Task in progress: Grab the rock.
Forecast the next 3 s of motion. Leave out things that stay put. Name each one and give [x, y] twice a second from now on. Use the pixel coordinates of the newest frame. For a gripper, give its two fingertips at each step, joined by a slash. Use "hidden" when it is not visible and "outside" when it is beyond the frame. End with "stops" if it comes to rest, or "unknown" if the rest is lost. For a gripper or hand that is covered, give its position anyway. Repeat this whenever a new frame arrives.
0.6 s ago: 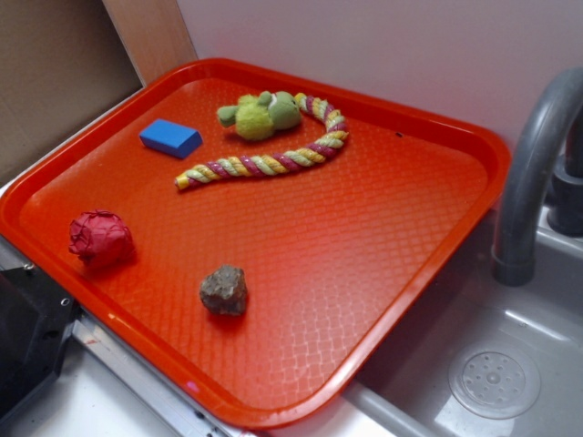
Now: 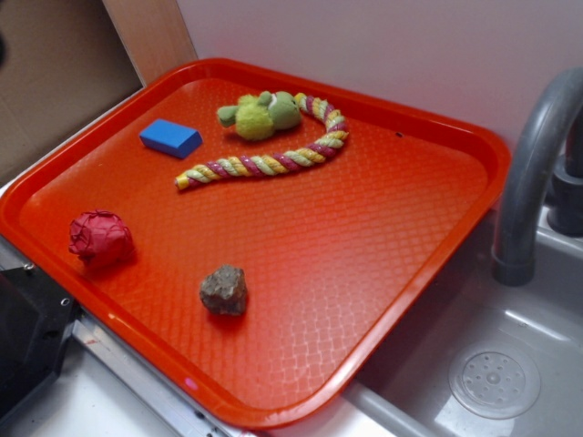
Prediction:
gray-brown rock: [224, 290] [224, 290] [223, 291] [222, 292] [209, 272] [194, 247] [185, 231]
robot's right gripper: outside [93, 126]/[162, 124] [187, 207]/[262, 213] [187, 249]/[259, 264] [208, 276]/[276, 294] [212, 280]/[259, 295] [179, 140]/[221, 155]

